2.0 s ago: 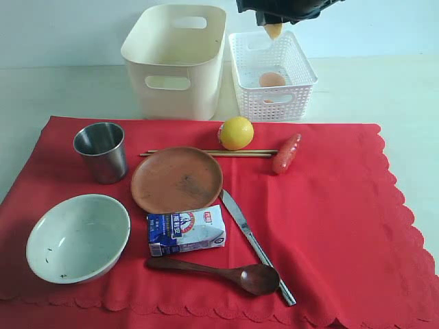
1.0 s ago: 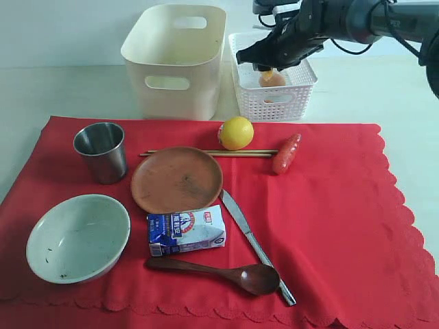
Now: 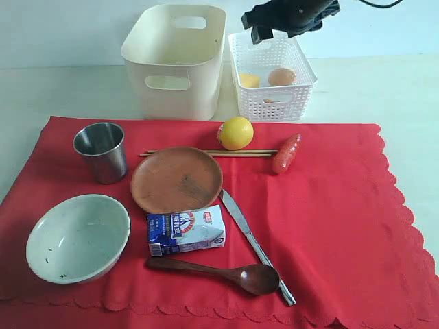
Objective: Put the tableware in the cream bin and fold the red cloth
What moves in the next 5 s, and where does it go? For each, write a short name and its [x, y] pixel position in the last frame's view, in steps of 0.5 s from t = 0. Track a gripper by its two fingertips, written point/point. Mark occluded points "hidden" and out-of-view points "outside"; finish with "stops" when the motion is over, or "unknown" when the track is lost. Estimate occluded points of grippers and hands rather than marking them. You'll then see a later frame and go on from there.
robot's right gripper: [254, 39]/[288, 34] [270, 30]/[310, 26] [284, 1]/outside outside outside outside [329, 79]/[378, 72] [317, 113]/[362, 107] [286, 116]/[326, 116] [273, 137]/[312, 129] [268, 159]/[307, 154]

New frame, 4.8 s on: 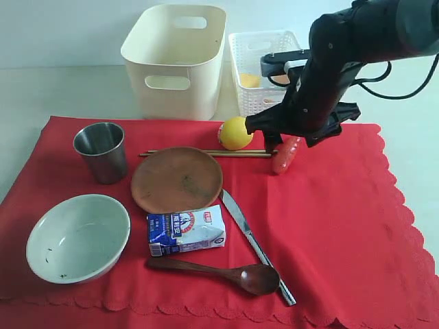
red sausage: [287, 154] [287, 154] [293, 151] [310, 145] [304, 115] [294, 79] [279, 51] [268, 62] [270, 75] [272, 85] [274, 83]
robot's right gripper: [268, 149]/[307, 143] [267, 166]/[306, 162] [269, 165]/[298, 162] [293, 158]/[317, 155] [304, 108]/[330, 104] [290, 66]/[319, 66] [255, 54]/[282, 56] [245, 55]/[269, 55] [259, 66]/[280, 68] [249, 81]/[285, 84] [256, 55]/[298, 58]

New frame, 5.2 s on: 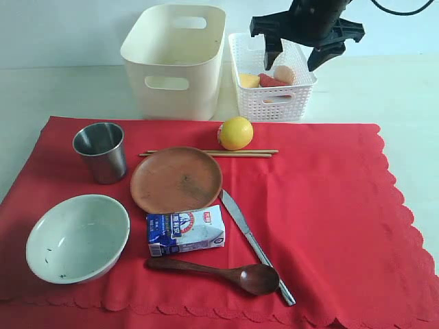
yellow lemon: [236, 133] [236, 133] [236, 133] [236, 133] [236, 133] [236, 133] [236, 133] [236, 133] [236, 133] [235, 115] [235, 90]
robot's right gripper: [266, 67]/[307, 68] [282, 48]/[317, 49] [249, 11]/[286, 8] outside [283, 63]/[321, 55] [244, 133]/[272, 120] [227, 134]/[263, 119] [213, 135]/[251, 122] [216, 141]/[247, 131] [214, 137]/[245, 129] [208, 92]/[243, 84]

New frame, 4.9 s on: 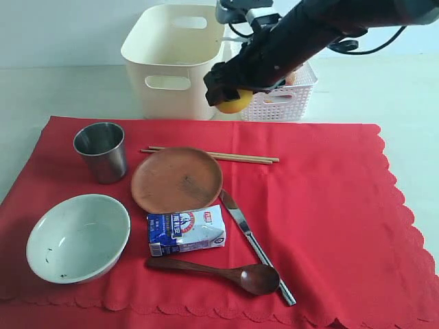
yellow lemon: [233, 96] [241, 68] [263, 40] [285, 16] [279, 51] [270, 73] [266, 83] [264, 87] stops
robot's right gripper: [209, 101]/[243, 93] [213, 71]/[249, 60] [228, 46]/[265, 37] [261, 11]/[300, 6] [258, 52]/[292, 47] [249, 71]/[280, 65] [249, 78]/[280, 72] [247, 75]/[282, 69] [241, 57]/[279, 53] [250, 67]/[281, 66] [257, 35]/[291, 35]

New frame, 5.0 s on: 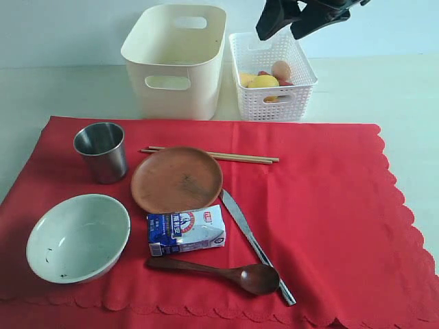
robot's right gripper: [257, 35]/[291, 35] [264, 8]/[301, 10] outside outside [357, 87]/[398, 77] [323, 128]/[360, 119] [258, 183]/[268, 147] [223, 235]/[219, 182] [216, 245]/[211, 194] [215, 245]/[213, 198] [208, 253]/[202, 206]

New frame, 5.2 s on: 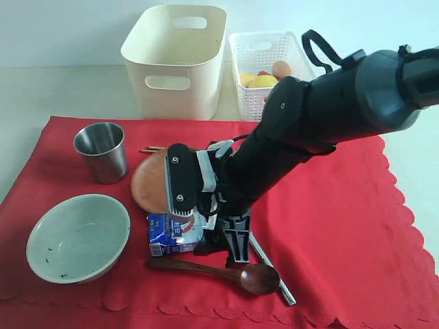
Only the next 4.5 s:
blue and white milk carton: [186, 231] [186, 231] [186, 231] [186, 230] [185, 227] [180, 211] [174, 192] [170, 159] [205, 93] [246, 44]
robot's right gripper: [201, 256]/[195, 208] [199, 247]/[196, 200] [205, 247]/[201, 200] [207, 254]/[203, 208] [206, 249]/[204, 214] [201, 232]/[199, 196] [194, 215]/[194, 177] [187, 192]/[192, 152] [210, 116]/[233, 89] [250, 70]/[275, 52]

